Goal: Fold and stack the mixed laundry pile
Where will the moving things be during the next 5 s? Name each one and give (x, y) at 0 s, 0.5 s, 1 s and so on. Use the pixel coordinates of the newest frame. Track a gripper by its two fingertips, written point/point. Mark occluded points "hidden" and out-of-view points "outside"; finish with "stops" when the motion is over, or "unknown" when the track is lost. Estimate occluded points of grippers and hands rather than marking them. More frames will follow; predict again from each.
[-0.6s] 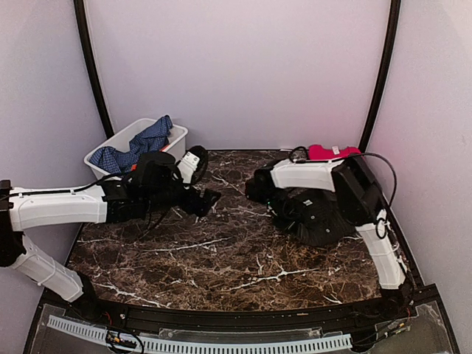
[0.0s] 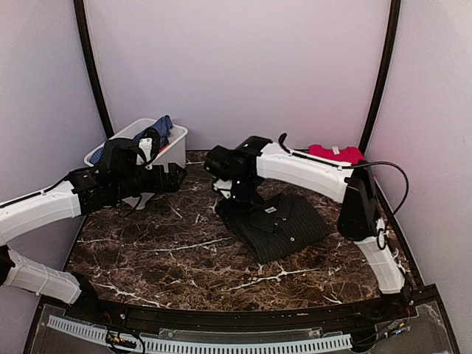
dark pinstriped button shirt: (274, 226) (276, 226) (275, 227) (261, 229) (256, 229) (257, 229) (257, 228) (258, 227) (259, 226) (269, 204) (288, 175)
robot's left gripper: (161, 174)/(187, 174) (235, 206)/(248, 208) (239, 244)/(248, 244) (213, 219)/(225, 222) (269, 237)/(275, 255) (284, 254)/(284, 267) (294, 249)/(294, 250) (298, 241)/(298, 242) (298, 240)/(298, 241) (290, 227)/(296, 244) (256, 221)/(275, 247)
robot's right gripper: (230, 228)/(249, 214) (300, 195)/(311, 196) (296, 228)/(303, 231) (293, 219)/(299, 223) (307, 228)/(315, 234) (308, 230)/(315, 240) (304, 230)/(311, 244) (295, 225)/(301, 239) (283, 219)/(286, 229) (282, 208)/(283, 208) (301, 158)/(302, 158)

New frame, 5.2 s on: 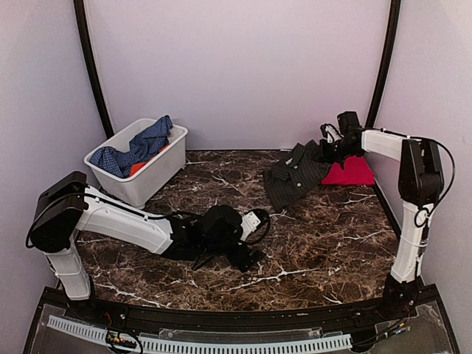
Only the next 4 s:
dark pinstriped button shirt: (296, 174) (314, 154) (324, 146) (330, 150) (336, 153) (340, 157) (343, 161) stops
robot's left gripper: (244, 231)/(264, 255) (240, 230)/(260, 254) (238, 231)/(257, 255) (237, 231)/(256, 256) (236, 232)/(255, 257) (235, 230)/(254, 255) (233, 229)/(253, 252) (223, 208)/(247, 228) (185, 155)/(214, 160)
robot's right gripper: (312, 158)/(313, 158) (323, 135)/(323, 135) (329, 126)/(329, 126) (340, 126)/(341, 126) (348, 137)/(348, 137) (349, 148)/(364, 148) (351, 139)/(370, 139) (343, 115)/(362, 120) (313, 119)/(329, 124)

